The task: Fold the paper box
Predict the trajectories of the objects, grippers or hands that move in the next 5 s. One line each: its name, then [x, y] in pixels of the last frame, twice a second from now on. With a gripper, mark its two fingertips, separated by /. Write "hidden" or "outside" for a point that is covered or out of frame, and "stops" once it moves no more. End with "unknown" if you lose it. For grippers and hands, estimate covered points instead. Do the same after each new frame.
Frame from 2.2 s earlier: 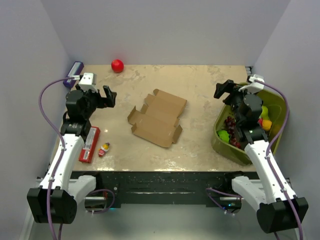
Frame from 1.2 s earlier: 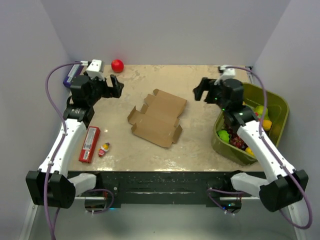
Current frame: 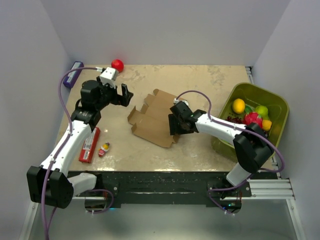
brown cardboard box: [158, 119] [151, 123] [150, 125] [141, 113] [137, 118] [136, 125] [135, 128] [135, 130] [131, 127] [128, 121] [128, 121]
robot's left gripper: [117, 88]/[132, 94] [118, 90]/[134, 96] [121, 89]/[135, 95] [140, 80]/[146, 96] [147, 84]/[149, 101] [157, 92]/[157, 107] [160, 103]/[160, 108] [161, 108]/[161, 108] [142, 92]/[142, 92] [136, 89]/[136, 89] [136, 89]/[136, 89]
robot's right gripper: [172, 133]/[184, 131] [177, 132]/[178, 132] [178, 123]/[178, 123] [167, 102]/[168, 102] [165, 99]/[165, 99] [162, 108]/[162, 108] [161, 108]/[162, 108] [162, 110]/[167, 100] [175, 108]/[185, 95] [162, 120]/[170, 108] [154, 122]/[161, 111]

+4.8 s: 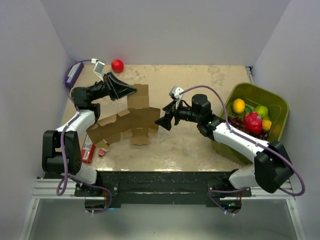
brown cardboard box: [128, 121] [128, 121] [132, 120] [146, 109] [148, 114] [146, 119] [145, 122] [144, 124] [143, 126] [153, 126] [154, 122]
robot's left gripper: [136, 88]/[136, 88] [136, 88]/[136, 88] [132, 81]/[136, 87] [115, 70]/[129, 81] [150, 87]/[160, 104] [150, 89]/[159, 106] [154, 92]/[161, 108] [159, 100]/[162, 106] [161, 104]/[161, 104] [150, 97]/[150, 97] [145, 93]/[145, 93]
robot's right gripper: [155, 121]/[162, 109] [154, 117]/[157, 112] [154, 115]/[154, 115] [168, 105]/[168, 105] [169, 108]/[169, 108] [167, 113]/[167, 113] [166, 115]/[166, 115] [166, 115]/[166, 115] [166, 116]/[166, 116] [168, 107]/[182, 101] [178, 103]/[193, 99]

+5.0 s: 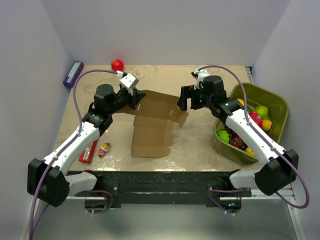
brown cardboard box: [154, 122] [155, 123] [156, 124] [162, 128] [162, 126] [162, 125] stops
robot's left gripper: [145, 93]/[145, 93] [148, 95]/[148, 95] [148, 95]/[148, 95] [140, 91]/[149, 99] [149, 126]/[155, 130] [145, 125]/[149, 126] [142, 125]/[144, 125] [140, 128]/[140, 128] [140, 128]/[141, 128] [142, 117]/[147, 118] [142, 117]/[147, 118]
robot's right gripper: [178, 103]/[192, 100] [179, 103]/[189, 101] [183, 103]/[183, 103] [186, 105]/[186, 105] [186, 109]/[186, 109] stops

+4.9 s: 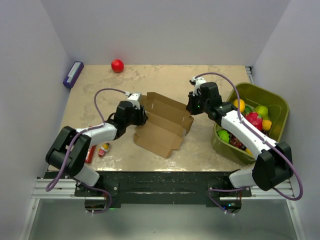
brown cardboard box: [163, 124] [163, 124] [165, 124] [166, 127] [164, 125] [163, 126] [162, 129] [158, 134] [157, 137] stops
robot's left gripper: [142, 116]/[147, 117] [144, 118]/[148, 119] [148, 119]/[149, 119] [152, 120]/[153, 120] [149, 119]/[149, 119] [148, 122]/[148, 122] [148, 121]/[148, 121] [147, 123]/[147, 123] [150, 123]/[150, 123] [145, 118]/[151, 120] [141, 109]/[149, 109]
robot's right gripper: [187, 108]/[187, 108] [187, 108]/[187, 108] [187, 107]/[187, 107] [187, 110]/[187, 110] [183, 112]/[189, 110] [176, 106]/[189, 99] [173, 112]/[181, 106] [169, 117]/[169, 117] [167, 120]/[167, 120] [169, 120]/[170, 119] [170, 121]/[171, 121]

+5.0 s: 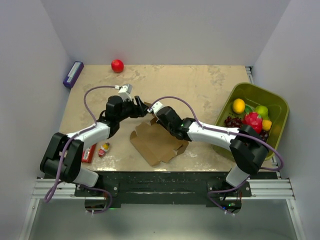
brown cardboard box: [159, 137] [159, 137] [159, 137] [159, 137] [159, 137] [159, 139] [158, 141] [156, 136] [153, 132] [151, 134] [154, 135]
robot's left gripper: [142, 108]/[151, 108] [147, 106]/[155, 106] [144, 110]/[153, 112] [144, 105]/[152, 109] [149, 108]/[155, 114] [156, 111]/[158, 113] [157, 113]/[157, 113] [148, 110]/[148, 110] [142, 106]/[142, 106] [139, 110]/[139, 110] [140, 113]/[140, 113]
robot's right gripper: [170, 121]/[171, 121] [170, 121]/[170, 121] [170, 121]/[170, 121] [170, 121]/[170, 121] [169, 122]/[170, 121] [169, 122]/[170, 121] [167, 126]/[172, 120] [163, 120]/[178, 111] [148, 111]/[163, 113] [148, 110]/[156, 119] [154, 106]/[160, 115]

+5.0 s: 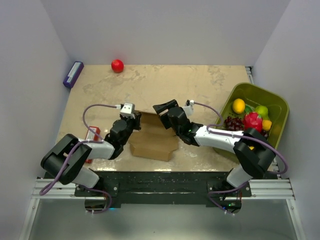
brown cardboard box: [154, 136] [158, 136] [163, 136] [164, 136] [164, 136] [166, 136] [168, 135] [170, 136] [173, 138] [174, 139] [175, 140]
robot's left gripper: [140, 113]/[140, 113] [143, 115]/[143, 115] [139, 114]/[150, 118] [123, 114]/[136, 114] [115, 121]/[128, 119] [126, 119]/[137, 120] [135, 123]/[146, 126] [139, 129]/[149, 134] [144, 129]/[153, 135] [147, 130]/[156, 136] [149, 129]/[159, 136]
robot's right gripper: [154, 106]/[160, 115] [157, 111]/[160, 116] [160, 115]/[160, 116] [161, 116]/[161, 117] [162, 117]/[162, 117] [162, 117]/[162, 117] [162, 117]/[162, 117] [164, 118]/[164, 119] [167, 121]/[167, 121] [169, 122]/[169, 123] [169, 123]/[170, 123]

